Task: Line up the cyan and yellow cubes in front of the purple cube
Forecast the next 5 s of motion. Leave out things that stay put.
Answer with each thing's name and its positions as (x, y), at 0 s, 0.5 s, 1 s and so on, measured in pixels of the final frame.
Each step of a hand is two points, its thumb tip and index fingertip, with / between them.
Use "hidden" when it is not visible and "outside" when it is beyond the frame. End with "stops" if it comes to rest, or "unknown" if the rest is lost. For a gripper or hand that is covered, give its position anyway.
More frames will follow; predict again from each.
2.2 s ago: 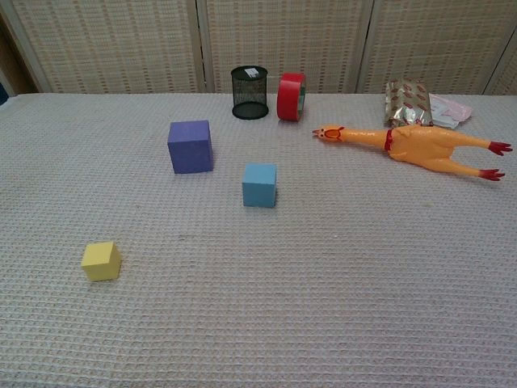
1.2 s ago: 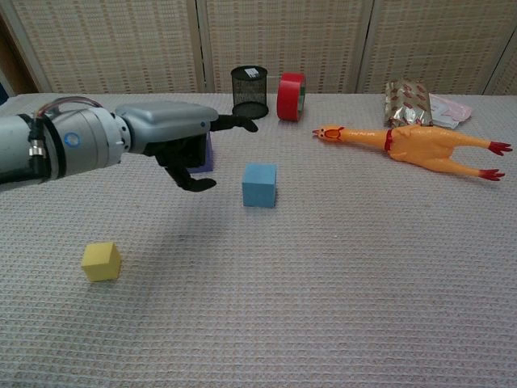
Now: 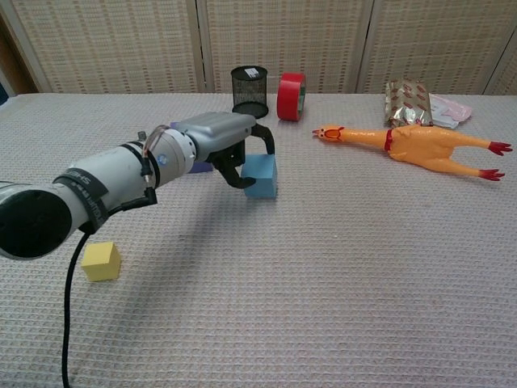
cyan cube: (259, 175) (223, 171) (192, 176) (193, 176) (194, 175) (194, 175) (194, 172) stops
silver and black robot hand: (254, 180)/(271, 153) (217, 175)/(234, 148) (187, 181)/(201, 154) (186, 184)/(205, 152) (186, 187)/(209, 152) (177, 214)/(199, 187) (172, 223)/(199, 191) (173, 220)/(198, 188) (155, 226)/(185, 187) (109, 261)/(140, 214) (97, 269)/(118, 234)

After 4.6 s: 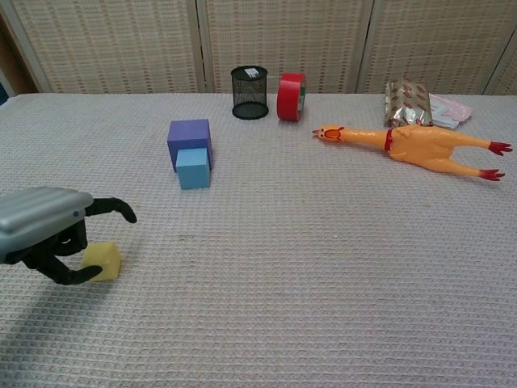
yellow cube: (102, 261) (103, 257) (137, 231) (169, 208) (188, 198) (187, 190) (190, 191) (190, 191) (190, 191) (191, 189) (190, 186)
silver and black robot hand: (101, 269)/(133, 221) (96, 268)/(115, 238) (132, 242)/(147, 213) (165, 219)/(178, 192) (185, 208)/(196, 183) (185, 199)/(195, 174) (187, 199)/(200, 174) (185, 210)/(197, 189) (174, 232)/(198, 200) (167, 235)/(194, 198) (169, 232)/(194, 197)

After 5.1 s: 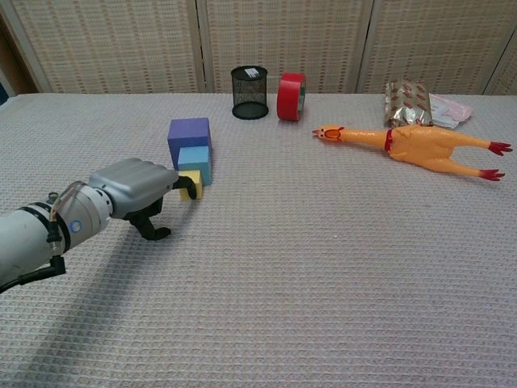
silver and black robot hand: (170, 231)/(194, 197) (174, 235)/(202, 197) (137, 226)/(163, 189) (142, 225)/(168, 189) (152, 224)/(178, 187) (157, 223)/(182, 186) (151, 225)/(176, 190) (156, 233)/(186, 192) (161, 237)/(193, 194) (160, 241)/(194, 196) outside

